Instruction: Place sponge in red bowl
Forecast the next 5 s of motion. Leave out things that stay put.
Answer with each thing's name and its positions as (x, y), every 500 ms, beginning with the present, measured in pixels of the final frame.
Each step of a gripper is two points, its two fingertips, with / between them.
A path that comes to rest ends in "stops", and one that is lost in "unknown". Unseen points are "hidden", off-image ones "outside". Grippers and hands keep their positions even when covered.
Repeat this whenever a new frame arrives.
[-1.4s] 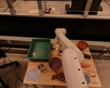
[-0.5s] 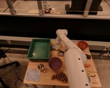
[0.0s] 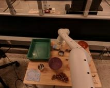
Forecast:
blue sponge: (56, 47) (57, 47) (58, 47) (59, 47) (60, 47) (61, 47) (62, 47) (62, 47) (64, 47) (65, 48) (67, 48)
robot's right gripper: (56, 47)/(56, 46) (57, 46)/(57, 46) (58, 46)/(58, 45) (62, 46)/(62, 45) (61, 47)/(61, 46) (62, 48)/(62, 46) (62, 48)/(62, 46) (63, 50)/(64, 44) (65, 49)/(66, 46) (68, 47)/(68, 46) (71, 46)/(71, 45)

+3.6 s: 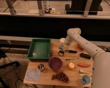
blue sponge: (63, 47) (64, 48) (66, 48) (67, 48) (69, 48) (71, 48) (72, 48) (74, 48) (75, 48) (77, 48) (79, 48)
robot's right gripper: (63, 50)/(64, 44) (66, 49)/(66, 46) (68, 47)/(68, 46) (72, 46)/(72, 45) (74, 46)/(74, 45) (76, 46)/(77, 45) (79, 46)/(79, 45) (79, 47)/(79, 46) (79, 47)/(80, 46) (79, 47)/(80, 47) (79, 48)/(79, 47)

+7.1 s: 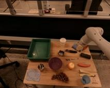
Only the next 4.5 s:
blue sponge: (76, 48) (77, 44) (79, 43) (80, 43) (81, 42) (82, 41) (83, 41) (83, 41) (83, 44) (83, 46)
robot's right gripper: (77, 47)/(77, 46) (77, 43)/(77, 43) (79, 43)/(79, 42) (80, 42)/(80, 41) (81, 41)/(82, 40) (83, 41)/(84, 40) (84, 42)/(84, 40) (83, 44)/(85, 38) (82, 45)/(85, 37) (82, 45)/(86, 36)

